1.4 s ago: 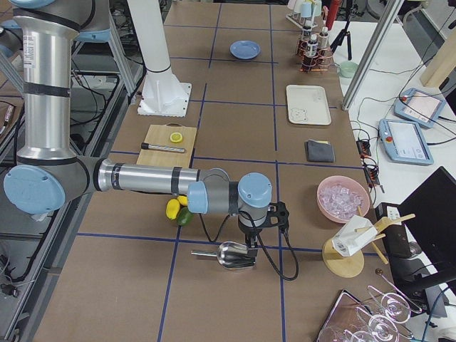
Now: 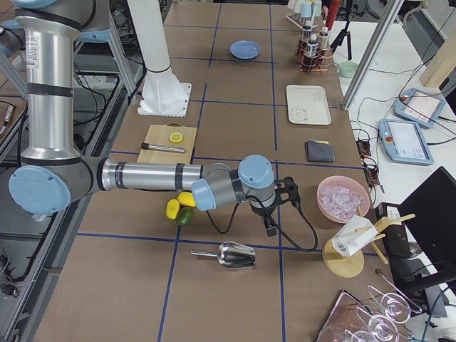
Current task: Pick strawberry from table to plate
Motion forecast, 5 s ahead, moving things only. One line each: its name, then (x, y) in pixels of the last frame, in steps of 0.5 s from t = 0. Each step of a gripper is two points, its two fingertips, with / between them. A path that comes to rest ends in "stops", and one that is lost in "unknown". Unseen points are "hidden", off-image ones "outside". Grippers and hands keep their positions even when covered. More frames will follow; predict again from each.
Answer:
blue plate: (245, 50) (245, 50) (245, 50) (245, 50) (245, 50) (244, 50) (244, 50) (247, 57) (253, 66) (252, 77) (244, 91)
robot's left gripper: outside outside (262, 12)/(254, 15) (248, 32)/(245, 36) (243, 42)/(242, 45) (242, 43)/(241, 45) (242, 45)/(242, 46) (242, 46)/(242, 46) (253, 51)/(253, 51) (254, 71)/(254, 71) (247, 83)/(247, 83)
robot's right gripper: (263, 207)/(271, 230) (268, 199)/(274, 223) (269, 195)/(274, 218) (268, 195)/(273, 219) stops

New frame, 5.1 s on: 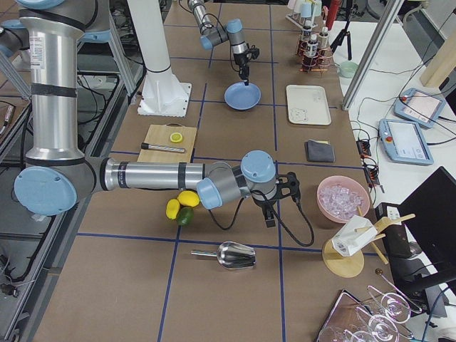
robot's left gripper: (246, 86)/(246, 86) (245, 88)/(245, 89) (245, 89)/(245, 89) (244, 89)/(244, 90) (250, 80)/(246, 85) (275, 40)/(268, 48) (276, 5)/(271, 12) outside outside stops
robot's right gripper: (266, 197)/(271, 221) (266, 197)/(271, 221) (266, 197)/(271, 221) (266, 197)/(271, 221) (266, 197)/(271, 220) (269, 188)/(276, 211) (266, 187)/(274, 209) (265, 183)/(273, 205) (264, 175)/(270, 195) (249, 178)/(254, 196) (236, 180)/(240, 197)

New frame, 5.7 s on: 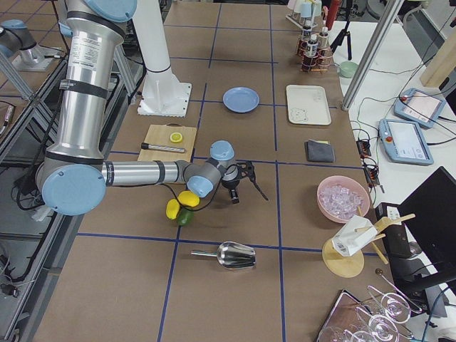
robot's right gripper: (234, 189)/(237, 202) (236, 187)/(237, 193) (245, 148)/(245, 153) (243, 107)/(243, 111) (240, 96)/(239, 100) (241, 98)/(241, 101) (242, 96)/(241, 103) (252, 90)/(251, 101) (273, 111)/(276, 124) (271, 172)/(280, 189) (243, 219)/(249, 242)

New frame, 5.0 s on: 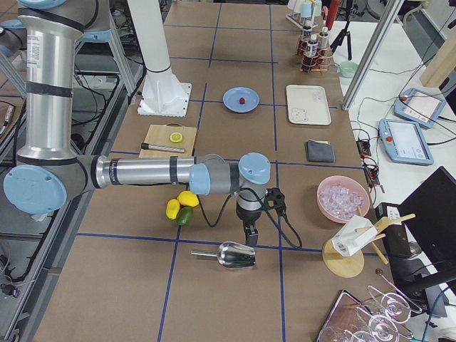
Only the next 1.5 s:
robot's right gripper: (243, 219)/(249, 242) (236, 224)/(240, 248) stops

